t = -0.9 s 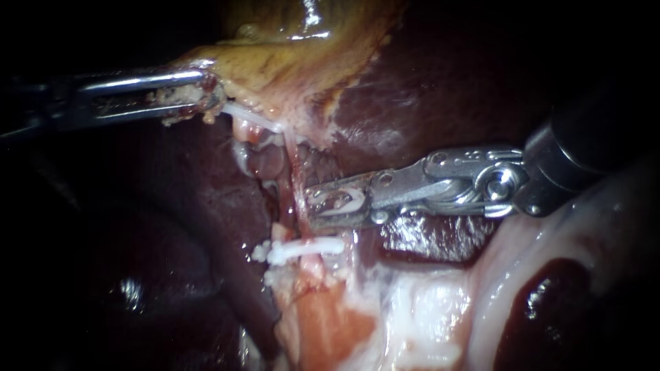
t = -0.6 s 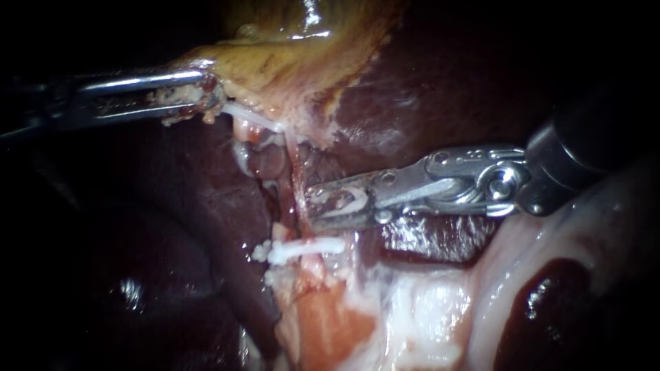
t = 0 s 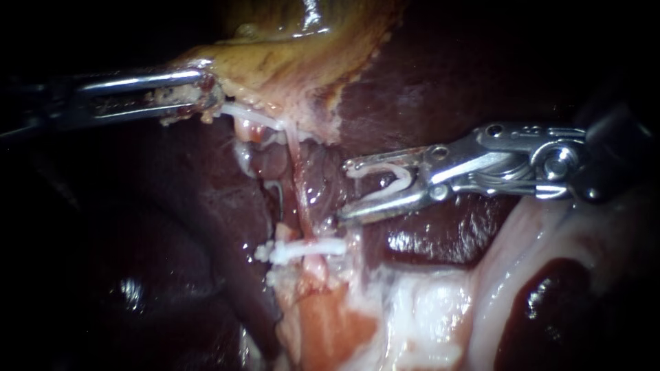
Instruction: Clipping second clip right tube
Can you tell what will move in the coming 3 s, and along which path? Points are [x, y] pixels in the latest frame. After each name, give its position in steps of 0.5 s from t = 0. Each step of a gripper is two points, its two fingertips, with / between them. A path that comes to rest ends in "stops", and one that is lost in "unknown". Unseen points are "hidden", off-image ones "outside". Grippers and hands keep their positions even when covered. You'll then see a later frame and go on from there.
white surgical clip: [379, 183] [345, 212] [301, 245] [299, 260] [296, 275] [299, 265] [303, 260]
right gripper: [345, 168]/[339, 218] [308, 196]/[302, 249] [263, 228]/[260, 282] [257, 244]/[257, 299] [251, 261]/[254, 316] [252, 261]/[252, 295] [258, 261]/[258, 281]

